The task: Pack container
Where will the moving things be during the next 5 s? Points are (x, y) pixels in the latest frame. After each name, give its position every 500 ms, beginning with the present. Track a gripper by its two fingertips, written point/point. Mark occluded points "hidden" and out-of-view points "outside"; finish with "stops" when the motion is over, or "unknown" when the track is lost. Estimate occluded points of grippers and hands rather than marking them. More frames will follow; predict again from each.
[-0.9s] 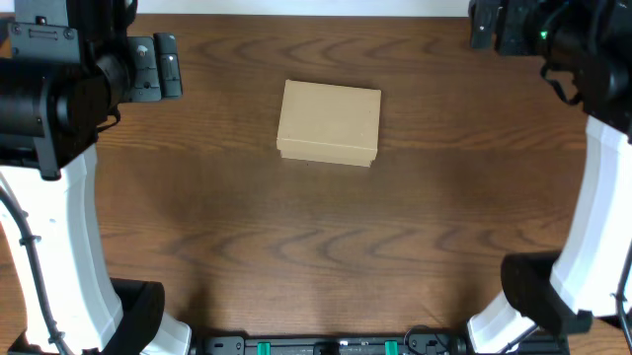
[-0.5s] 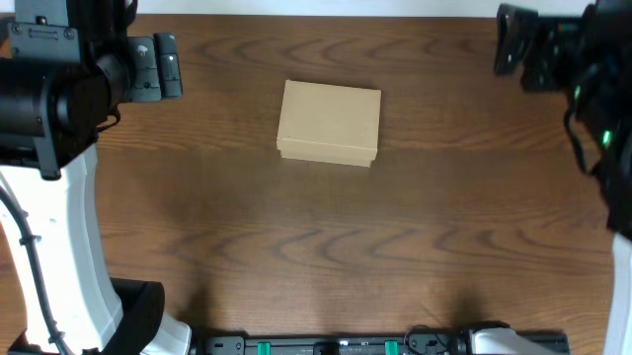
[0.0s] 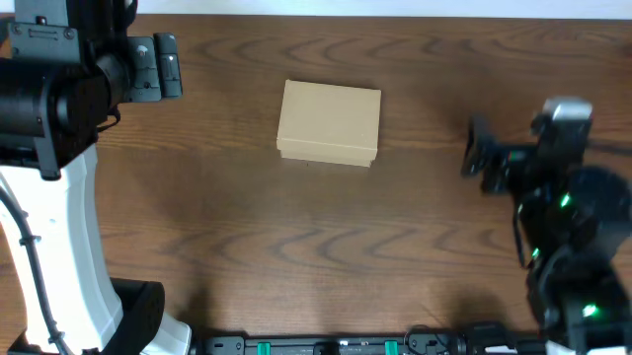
robot's left gripper: (84, 60)/(161, 58) (84, 60)/(161, 58) (84, 60)/(161, 58) (84, 60)/(161, 58) (84, 60)/(161, 58) (84, 60)/(161, 58) (84, 60)/(161, 58) (84, 60)/(161, 58) (40, 8)/outside (48, 45)/(130, 30) (78, 130)/(147, 114)
robot's right gripper: (470, 117)/(536, 117) (455, 181)/(514, 179) (449, 199)/(501, 200) (446, 206)/(496, 208) (443, 214)/(492, 217) stops

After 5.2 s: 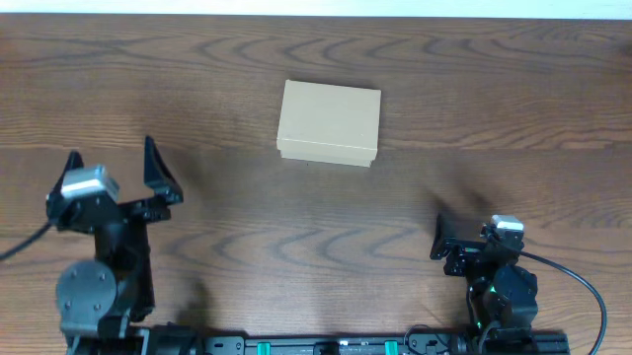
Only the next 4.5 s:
robot's left gripper: (78, 150)/(146, 135) (91, 183)/(154, 168) (102, 196)/(163, 182) (112, 201)/(170, 188) (118, 203)/(174, 189) (127, 206)/(180, 193) (132, 209)/(184, 196) stops

